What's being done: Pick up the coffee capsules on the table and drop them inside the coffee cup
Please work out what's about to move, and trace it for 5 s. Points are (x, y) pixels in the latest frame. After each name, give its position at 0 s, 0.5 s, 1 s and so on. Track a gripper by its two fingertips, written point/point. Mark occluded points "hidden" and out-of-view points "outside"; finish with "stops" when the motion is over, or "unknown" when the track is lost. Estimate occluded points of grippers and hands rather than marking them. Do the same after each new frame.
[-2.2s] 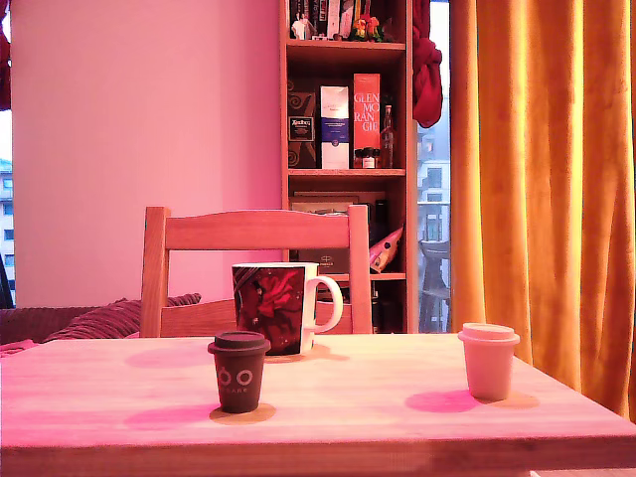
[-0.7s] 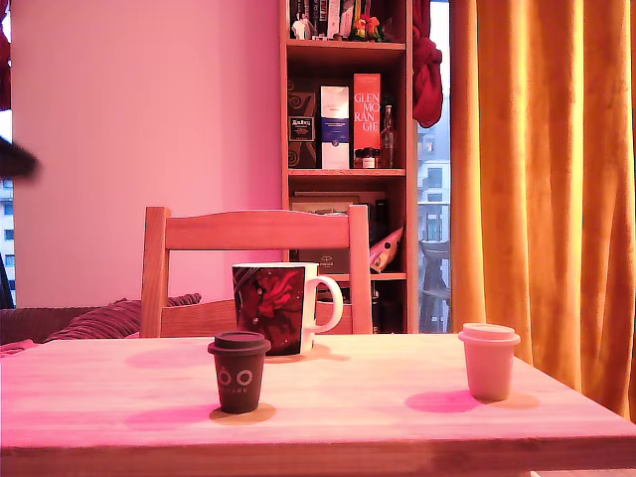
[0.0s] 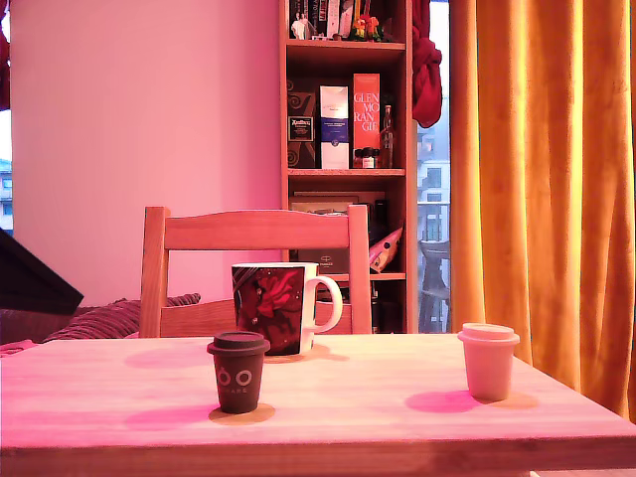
black coffee capsule: (238, 372) (238, 372) (238, 372) (238, 372) (238, 372) (238, 372) (238, 372) (238, 372) (238, 372) (239, 371) (243, 283)
gripper: (71, 299)/(71, 299) (79, 278)/(89, 275) (76, 308)/(109, 308) (130, 286)/(162, 286) (181, 329)/(213, 339) (192, 364)/(224, 381) (220, 370)/(253, 387) (232, 391)/(263, 409) (234, 394)/(259, 408) (239, 397)/(253, 404) (249, 314)/(263, 316)

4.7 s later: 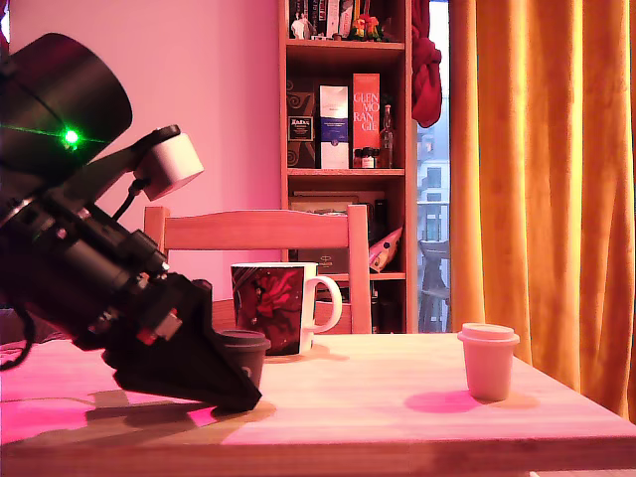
black coffee capsule: (240, 370) (245, 225) (225, 192) (249, 212) (273, 232) (271, 234) hidden hidden hidden hidden hidden
gripper: (240, 395)/(254, 401) (252, 255)/(266, 255) (229, 213)/(244, 212) (264, 192)/(279, 189) (273, 251)/(288, 249) (272, 253)/(287, 251) (265, 262)/(284, 261) (253, 267)/(294, 262) (259, 193)/(276, 188) (288, 153)/(289, 153) (284, 197)/(285, 197)

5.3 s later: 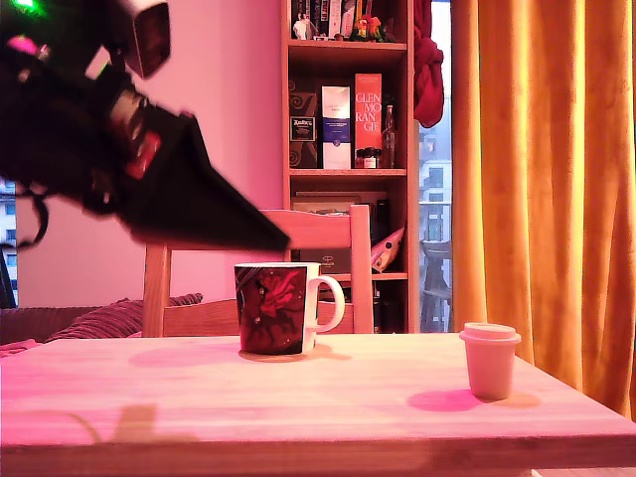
white coffee capsule: (488, 361) (488, 361) (488, 361) (488, 361) (488, 361) (488, 361) (488, 361) (488, 361) (492, 360) (498, 359) (502, 359)
gripper: (289, 248)/(289, 248) (299, 251)/(299, 251) (289, 329)/(298, 331) (275, 325)/(302, 334) (284, 296)/(311, 307) (319, 302)/(345, 316) (384, 327)/(409, 340) (422, 354)/(451, 369) (443, 373)/(478, 388) (479, 359)/(520, 369) (499, 366)/(544, 376)

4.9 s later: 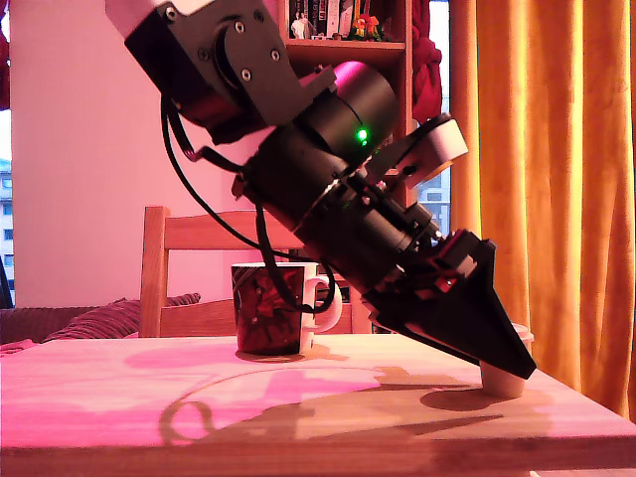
white coffee capsule: (502, 359) (502, 359) (502, 359) (504, 359) (462, 306) (393, 211) (296, 198) (269, 226) (269, 244) (273, 256) (278, 267)
gripper: (498, 368)/(543, 377) (507, 351)/(552, 360) (518, 343)/(551, 349) (520, 345)/(552, 349) (481, 321)/(512, 318) (395, 200)/(419, 189) (296, 188)/(315, 180) (270, 209)/(288, 202) (275, 237)/(294, 231) (274, 239)/(293, 233) (266, 244)/(297, 234)

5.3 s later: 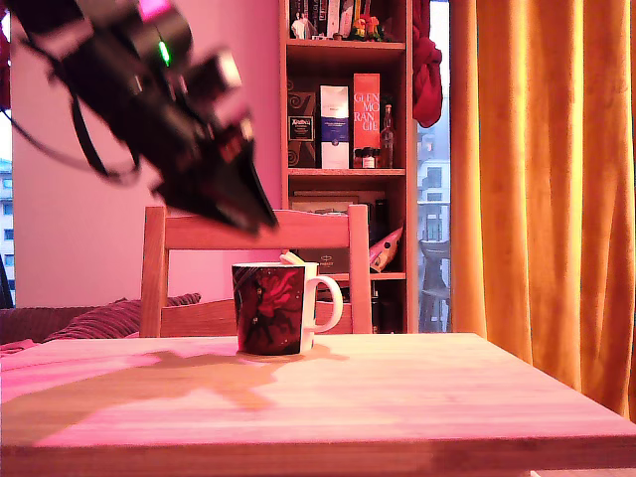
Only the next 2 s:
gripper: (261, 242)/(279, 235) (234, 153)/(234, 153) (165, 181)/(165, 181) (52, 192)/(52, 192) outside

